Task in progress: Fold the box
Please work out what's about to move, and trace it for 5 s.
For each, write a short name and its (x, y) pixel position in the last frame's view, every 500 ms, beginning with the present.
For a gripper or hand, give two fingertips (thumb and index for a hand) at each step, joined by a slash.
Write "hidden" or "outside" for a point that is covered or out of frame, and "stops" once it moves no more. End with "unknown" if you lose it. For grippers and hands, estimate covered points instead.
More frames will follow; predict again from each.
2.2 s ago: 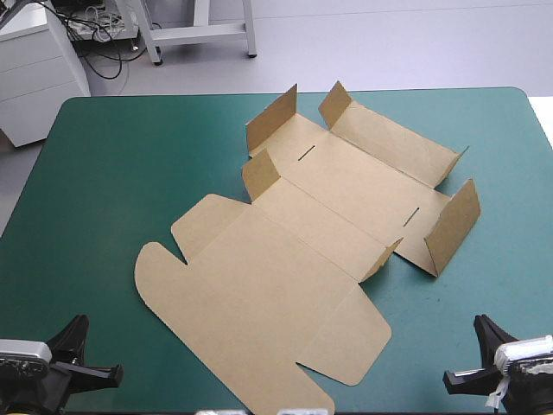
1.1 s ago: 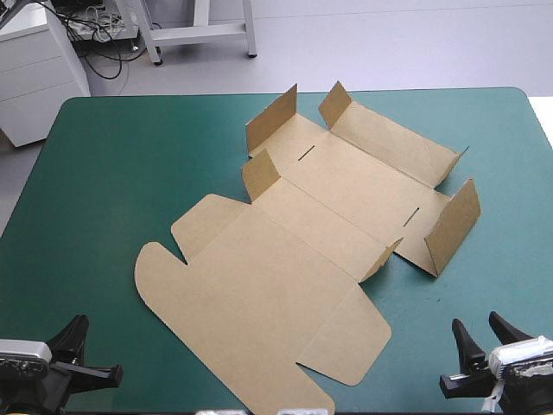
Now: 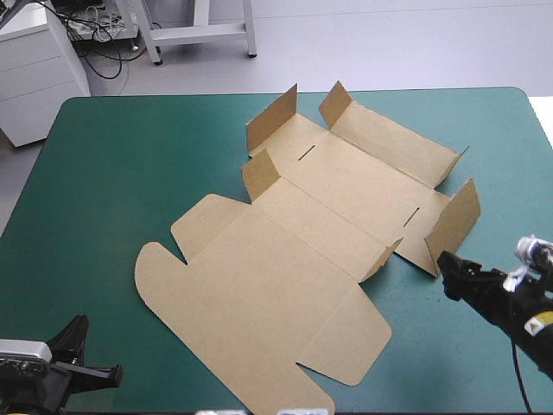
brown cardboard box: (307, 246) (307, 246) (306, 246) (302, 245) (297, 255) (304, 256) (301, 263) (293, 271) (287, 278) stops
left gripper: (79, 316)/(86, 316) (79, 316)/(86, 316) (79, 316)/(86, 316) (79, 316)/(86, 316) (79, 316)/(86, 316) (79, 316)/(86, 316) (79, 316)/(86, 316) (79, 316)/(86, 316) (79, 316)/(86, 316) (79, 316)/(86, 316) (62, 303)/(94, 303)
right gripper: (442, 257)/(475, 265) (397, 235)/(428, 249) (373, 244)/(400, 262) (374, 259)/(384, 261) (375, 236)/(381, 237) (364, 197)/(369, 196) (338, 190)/(342, 188) (309, 192)/(311, 189) (283, 191)/(287, 183) (289, 167)/(303, 150) (318, 153)/(336, 136)

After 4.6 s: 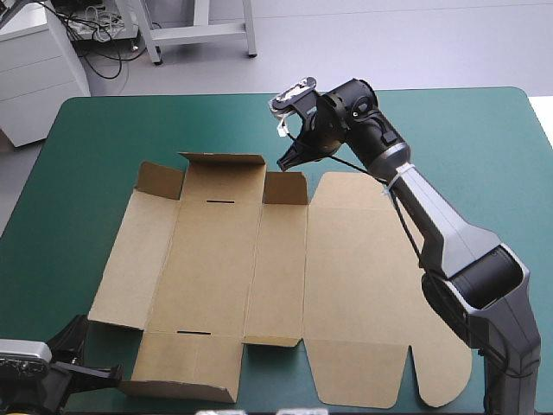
brown cardboard box: (287, 278) (287, 278) (287, 278) (287, 278) (287, 278) (288, 279) (291, 279) (292, 279) (294, 279) (283, 269) (267, 265)
left gripper: (79, 316)/(86, 316) (58, 299)/(96, 300) (36, 251)/(91, 251) (38, 226)/(88, 227) (56, 246)/(96, 246) (78, 259)/(113, 257) (104, 267)/(140, 262) (123, 270)/(157, 264) (137, 273)/(152, 270) (140, 234)/(145, 235) (168, 167)/(172, 170)
right gripper: (291, 162)/(307, 144) (325, 150)/(343, 134) (377, 186)/(394, 171) (441, 261)/(452, 252) (474, 311)/(481, 306) (478, 327)/(483, 322) (474, 330)/(478, 324) stops

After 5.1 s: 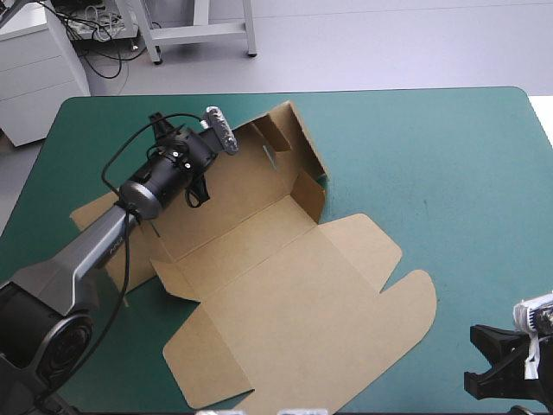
brown cardboard box: (264, 265) (278, 258) (288, 264) (296, 268) (305, 276) (314, 286) (319, 298) (313, 295) (310, 288) stops
left gripper: (181, 147)/(184, 150) (216, 145)/(218, 150) (242, 160)/(242, 165) (258, 169)/(258, 174) (268, 177)/(268, 183) (279, 189)/(279, 195) (287, 201)/(286, 207) (280, 194)/(280, 200) (274, 187)/(274, 192) stops
right gripper: (471, 332)/(475, 326) (471, 332)/(475, 326) (472, 331)/(476, 325) (472, 331)/(477, 325) (472, 331)/(477, 324) (472, 331)/(476, 325) (471, 332)/(476, 326) (471, 332)/(475, 326) (473, 330)/(478, 324) (462, 320)/(466, 314) (451, 265)/(454, 260)

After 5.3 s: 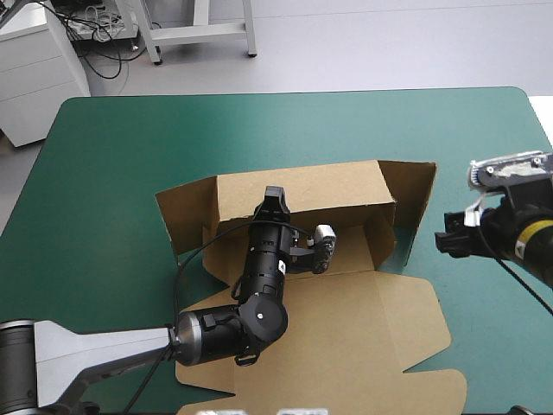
right gripper: (445, 220)/(448, 214) (427, 158)/(430, 152) (411, 133)/(414, 127) (400, 138)/(402, 133) (403, 162)/(405, 157) (410, 176)/(412, 170) (410, 204)/(412, 198) (395, 225)/(397, 220) (393, 213)/(395, 208) (395, 194)/(397, 190) (397, 175)/(400, 171)

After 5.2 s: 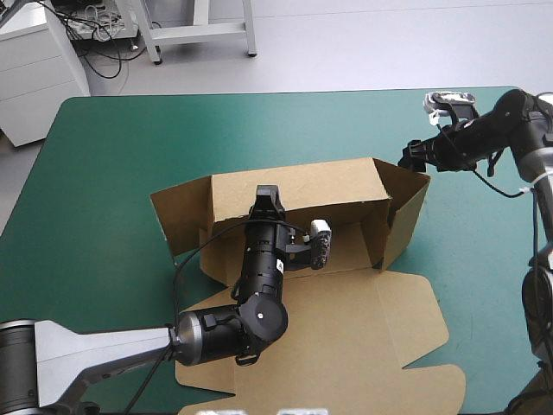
brown cardboard box: (306, 284) (306, 284) (306, 284) (306, 284) (306, 284) (306, 284) (305, 283) (305, 279) (308, 273) (308, 273) (311, 270)
left gripper: (269, 189)/(269, 195) (269, 189)/(269, 195) (269, 189)/(269, 195) (268, 189)/(268, 194) (268, 188)/(268, 194) (268, 188)/(268, 194) (268, 188)/(268, 193) (267, 184)/(267, 189) (268, 176)/(268, 184) (270, 177)/(271, 195) (285, 180)/(285, 213)
right gripper: (398, 166)/(401, 162) (405, 193)/(408, 188) (398, 217)/(399, 211) (391, 224)/(392, 219) (384, 228)/(385, 222) (375, 233)/(376, 228) (360, 232)/(361, 227) (355, 225)/(358, 220) (363, 213)/(372, 209) (369, 210)/(382, 205) (371, 205)/(380, 200)

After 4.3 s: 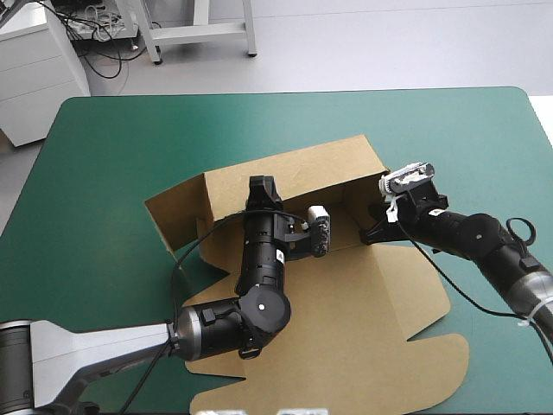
brown cardboard box: (308, 273) (309, 272) (315, 264) (309, 253) (303, 253) (302, 256) (302, 258) (299, 262) (297, 268) (314, 286) (317, 283)
left gripper: (267, 177)/(268, 188) (278, 176)/(278, 209) (302, 188)/(299, 220) (314, 207)/(311, 239) (283, 200)/(289, 239) (209, 154)/(230, 187) (127, 140)/(154, 161) (63, 158)/(89, 170) (50, 190)/(75, 199) (66, 202)/(81, 206) (78, 209)/(84, 210)
right gripper: (369, 210)/(383, 205) (370, 208)/(379, 204) (374, 196)/(381, 192) (373, 184)/(378, 181) (369, 183)/(374, 180) (367, 185)/(372, 182) (365, 188)/(370, 185) (362, 190)/(368, 187) (369, 195)/(375, 193) (389, 216)/(395, 216) (380, 201)/(385, 200)
human hand: outside outside outside outside outside outside outside outside outside (222, 0)/(217, 13) (83, 22)/(80, 40)

